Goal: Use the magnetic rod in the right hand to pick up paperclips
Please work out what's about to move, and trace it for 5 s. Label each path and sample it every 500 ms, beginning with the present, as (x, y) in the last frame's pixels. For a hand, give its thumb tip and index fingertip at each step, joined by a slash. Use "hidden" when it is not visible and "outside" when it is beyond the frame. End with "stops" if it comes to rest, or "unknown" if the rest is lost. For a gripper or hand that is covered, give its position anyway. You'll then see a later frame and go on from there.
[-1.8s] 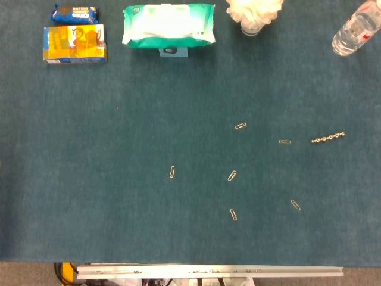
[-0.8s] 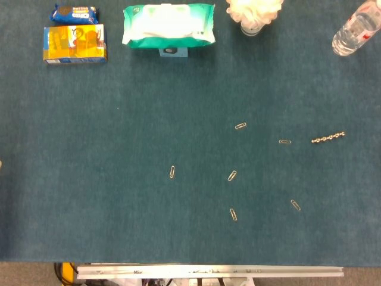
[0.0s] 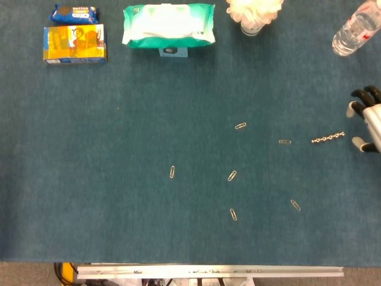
right robot hand: (354, 139)/(349, 115) (338, 143)/(332, 123) (339, 143)/(332, 124) (336, 144)/(330, 125) (331, 146)/(324, 129) (326, 146)/(319, 133) (320, 147)/(313, 134) (318, 147)/(313, 135) (317, 146)/(313, 136) stops

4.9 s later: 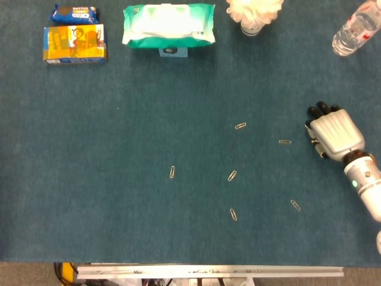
beaded metal magnetic rod: (328, 138) (328, 138) (329, 137) (335, 135) (331, 137) (316, 135) (304, 136) (295, 141) (294, 161) (298, 183) (308, 196)
metal paperclip: (285, 142) (285, 142) (285, 142) (285, 142) (285, 142) (285, 142) (284, 144) (282, 148) (279, 166) (282, 187) (292, 201)
right robot hand: (316, 145)/(314, 138) (316, 144)/(314, 138) (317, 144)/(316, 138) (324, 142)/(323, 136) (323, 142)/(322, 136) (311, 139)/(311, 134) (300, 140)/(299, 136) (292, 145)/(291, 141) (291, 165)/(289, 161) (294, 186)/(292, 182) (303, 199)/(301, 195)

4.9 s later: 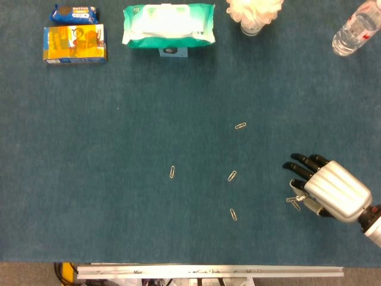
beaded metal magnetic rod: (307, 195) (309, 201) (308, 199) (304, 196) (292, 185) (276, 173) (263, 171) (252, 170) (246, 169) (241, 166) (245, 157)
metal paperclip: (292, 200) (294, 206) (295, 205) (290, 201) (279, 190) (264, 180) (252, 178) (243, 176) (237, 175) (232, 173) (235, 163)
metal paperclip: (295, 205) (295, 205) (295, 205) (293, 200) (282, 188) (267, 178) (255, 176) (246, 174) (239, 173) (235, 172) (238, 162)
metal paperclip: (232, 176) (232, 176) (232, 176) (232, 176) (232, 176) (232, 176) (232, 176) (232, 176) (232, 176) (233, 176) (236, 167)
right robot hand: (303, 198)/(301, 194) (305, 204)/(303, 200) (305, 203)/(303, 199) (300, 200)/(298, 195) (289, 189)/(286, 185) (273, 178)/(270, 173) (260, 175)/(257, 171) (250, 174)/(247, 170) (244, 172)/(241, 168) (240, 170)/(236, 166) (243, 161)/(240, 157)

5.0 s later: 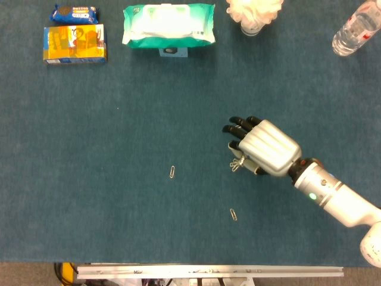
beaded metal magnetic rod: (245, 157) (250, 137) (251, 123) (247, 115) (245, 116) (255, 115) (292, 120) (322, 130) (337, 137) (342, 141) (342, 141)
metal paperclip: (235, 163) (239, 145) (241, 132) (237, 124) (236, 125) (244, 123) (277, 126) (305, 133) (319, 139) (323, 140) (323, 140)
metal paperclip: (238, 162) (242, 144) (244, 132) (241, 124) (239, 125) (247, 122) (281, 125) (308, 133) (320, 138) (325, 142) (325, 142)
metal paperclip: (236, 167) (240, 149) (242, 135) (238, 128) (236, 128) (245, 126) (278, 129) (306, 136) (319, 140) stops
metal paperclip: (240, 126) (240, 126) (240, 126) (240, 126) (240, 126) (249, 124) (282, 128) (309, 135) (320, 138) (326, 139) (326, 139)
right robot hand: (243, 161)/(240, 157) (249, 141)/(246, 136) (251, 127)/(247, 122) (247, 119)/(243, 114) (245, 119)/(241, 114) (255, 118)/(252, 113) (291, 123)/(289, 117) (322, 132)/(317, 120) (344, 139)/(335, 107) (373, 142)/(367, 83) outside

